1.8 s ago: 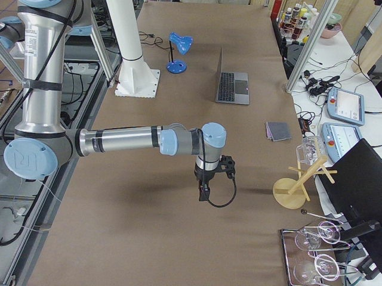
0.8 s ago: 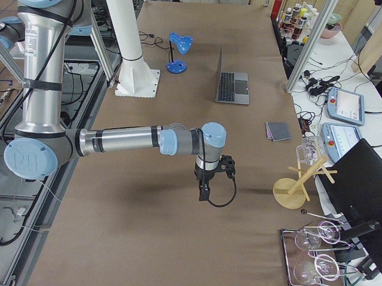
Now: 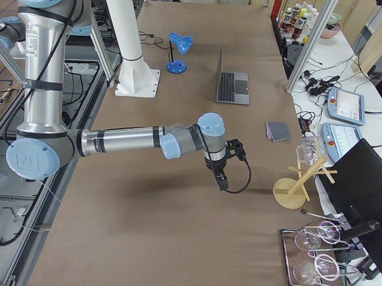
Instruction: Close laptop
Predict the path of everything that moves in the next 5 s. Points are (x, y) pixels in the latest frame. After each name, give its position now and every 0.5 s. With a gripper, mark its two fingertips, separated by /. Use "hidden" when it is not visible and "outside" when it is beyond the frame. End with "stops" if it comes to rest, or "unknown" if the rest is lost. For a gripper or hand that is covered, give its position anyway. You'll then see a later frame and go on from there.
robot's left gripper: outside outside outside/(232, 4) (227, 17)/(227, 17) (217, 29)/(217, 29) (211, 39)/(211, 39) (212, 46)/(212, 46) (212, 51)/(212, 51) (214, 52)/(214, 52) (219, 52)/(219, 52) (226, 51)/(226, 51)
robot's right gripper: (216, 170)/(224, 187) (227, 156)/(237, 171) (225, 130)/(232, 145) (214, 108)/(215, 112) (206, 92)/(206, 92) (205, 75)/(205, 75) (210, 72)/(210, 72) (215, 73)/(215, 73) (219, 74)/(219, 74) (222, 75)/(222, 75) (226, 76)/(226, 76)

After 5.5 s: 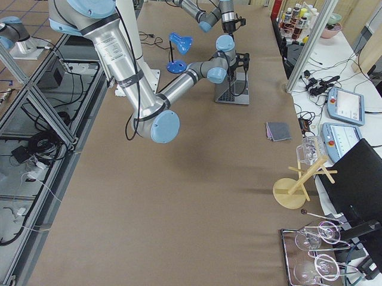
robot's left gripper: (233, 54)/(233, 54) (242, 60)/(242, 60) (246, 68)/(246, 68) (245, 69)/(245, 69) (244, 61)/(244, 61) (238, 37)/(238, 40) (233, 11)/(230, 17) outside outside stops
robot's right gripper: (233, 78)/(233, 78) (240, 83)/(240, 83) (246, 94)/(246, 94) (247, 95)/(247, 95) (250, 95)/(250, 95) (252, 111)/(253, 117) (241, 142)/(244, 158) (226, 172)/(230, 191) (213, 187)/(216, 207) (213, 187)/(214, 208) (213, 187)/(213, 208)

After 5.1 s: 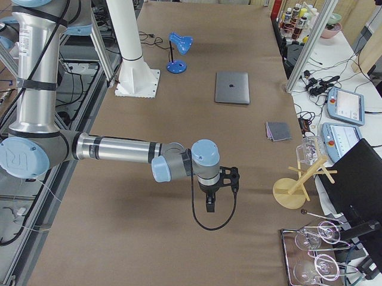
robot's right gripper: (212, 188)/(212, 208) (209, 186)/(209, 206) (200, 180)/(202, 199) stops

